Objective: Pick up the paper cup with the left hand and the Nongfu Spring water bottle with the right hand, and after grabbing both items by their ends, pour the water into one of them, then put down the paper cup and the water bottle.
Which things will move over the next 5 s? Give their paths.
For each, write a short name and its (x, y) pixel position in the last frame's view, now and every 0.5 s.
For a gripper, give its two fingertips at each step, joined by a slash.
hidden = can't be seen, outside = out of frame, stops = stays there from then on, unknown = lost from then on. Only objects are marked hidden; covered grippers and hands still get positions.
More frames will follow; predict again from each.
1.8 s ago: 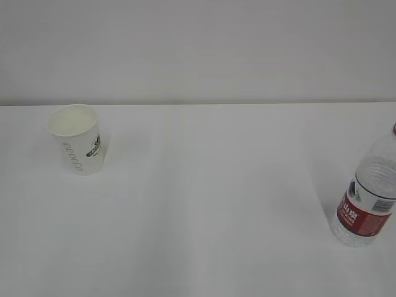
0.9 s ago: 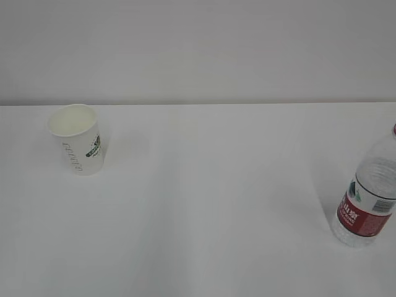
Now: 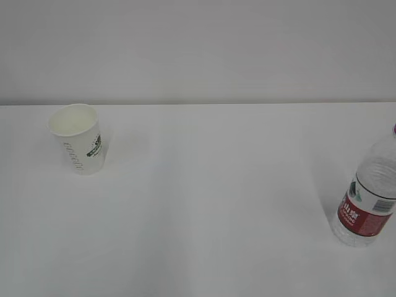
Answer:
robot's left gripper: outside outside outside outside outside outside outside outside outside/(19, 175) outside/(13, 204) outside/(21, 209)

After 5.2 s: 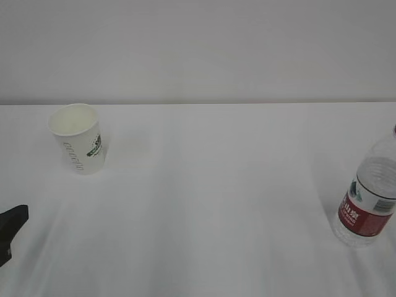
robot's left gripper: outside/(23, 210) outside/(24, 209) outside/(24, 209) outside/(24, 209) outside/(24, 209) outside/(24, 203) (7, 188)/(37, 198) (12, 189)/(41, 200) stops
robot's right gripper: outside outside (374, 223)/outside (360, 228)/(395, 223) (359, 224)/(394, 219) (357, 231)/(392, 225) (353, 238)/(387, 230) (358, 226)/(393, 218) (356, 218)/(392, 213) (347, 244)/(381, 240) (348, 241)/(382, 238)

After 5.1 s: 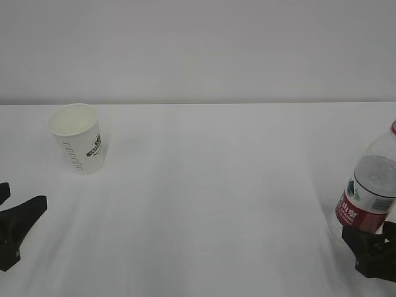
clear water bottle with red label: (370, 186) (366, 180) (361, 173) (361, 172) (363, 169) (362, 168) (363, 161) (364, 152) (366, 143) (364, 149) (363, 150)
robot's left gripper: (12, 190)/(41, 200) (12, 190)/(41, 200) (12, 190)/(41, 200) (12, 189)/(41, 200) (12, 189)/(41, 200) (12, 189)/(41, 200) (12, 189)/(42, 200) (9, 181)/(40, 192) (14, 220)/(49, 228) (27, 203)/(62, 210) (35, 169)/(69, 174)
robot's right gripper: (348, 236)/(382, 232) (343, 213)/(377, 210) (339, 203)/(375, 200) (334, 187)/(371, 183) (328, 176)/(361, 172) (331, 175)/(356, 171) (333, 171)/(358, 168) (335, 154)/(360, 150) (334, 150)/(359, 145) (331, 158)/(356, 153) (331, 158)/(356, 153)

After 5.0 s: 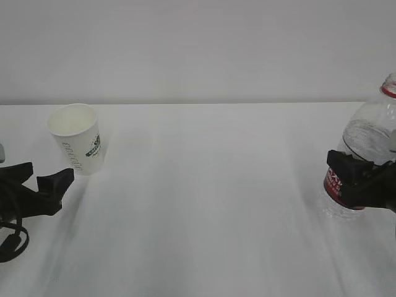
white paper cup: (77, 139) (77, 139) (77, 139) (77, 139) (77, 139) (77, 139) (75, 135) (78, 132) (82, 130) (86, 128) (85, 127)
robot's left gripper: (35, 169)/(69, 174) (33, 163)/(60, 167) (45, 155)/(70, 164) (42, 150)/(71, 162) (42, 151)/(73, 161) (54, 144)/(84, 154) (56, 146)/(86, 155) (58, 138)/(88, 147) (77, 134)/(105, 143) stops

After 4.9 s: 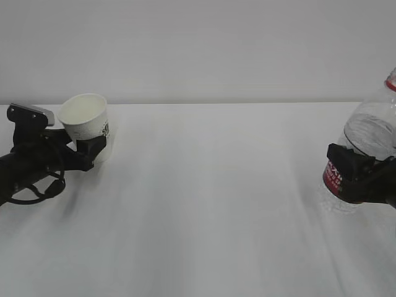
white paper cup: (87, 127) (75, 125) (80, 129) (105, 154) (130, 179) (155, 201) (182, 213) (202, 221) (212, 229) (223, 236) (226, 241)
clear water bottle with red label: (364, 144) (364, 144) (360, 145) (350, 155) (339, 165) (330, 174) (326, 178) (322, 178) (318, 174) (314, 170) (309, 161)
robot's left gripper: (81, 133)/(105, 140) (70, 131)/(95, 138) (77, 134)/(101, 147) (103, 154)/(119, 175) (116, 179)/(125, 208) (159, 208)/(164, 248) (185, 221)/(190, 266) (203, 211)/(209, 258) (221, 220)/(229, 271) (219, 225)/(228, 274) (216, 233)/(224, 283)
robot's right gripper: (332, 152)/(356, 146) (332, 152)/(356, 146) (328, 153)/(352, 147) (317, 162)/(340, 154) (302, 181)/(322, 169) (295, 187)/(314, 174) (292, 191)/(310, 177) (288, 196)/(306, 181) (286, 196)/(303, 181) (279, 187)/(295, 171) (276, 183)/(291, 167)

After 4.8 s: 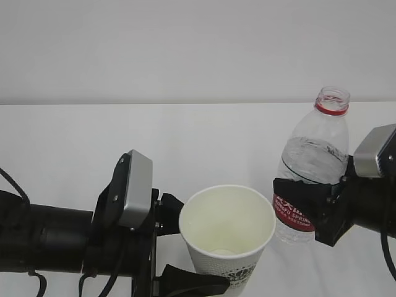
white paper cup: (226, 241) (226, 241) (226, 241) (226, 232) stops
clear water bottle with red label: (312, 168) (306, 151) (278, 142) (280, 108) (278, 110) (276, 111) stops
robot's left gripper: (216, 233)/(224, 282) (216, 234)/(224, 282) (216, 234)/(224, 283) (215, 228)/(225, 274) stops
robot's right gripper: (276, 184)/(292, 169) (272, 170)/(287, 155) (251, 163)/(265, 144) (251, 134)/(264, 112) (252, 136)/(265, 112) (253, 137)/(264, 111) (253, 137)/(262, 108) (254, 131)/(263, 102) (255, 128)/(264, 98) (256, 127)/(264, 96) (255, 119)/(263, 88)

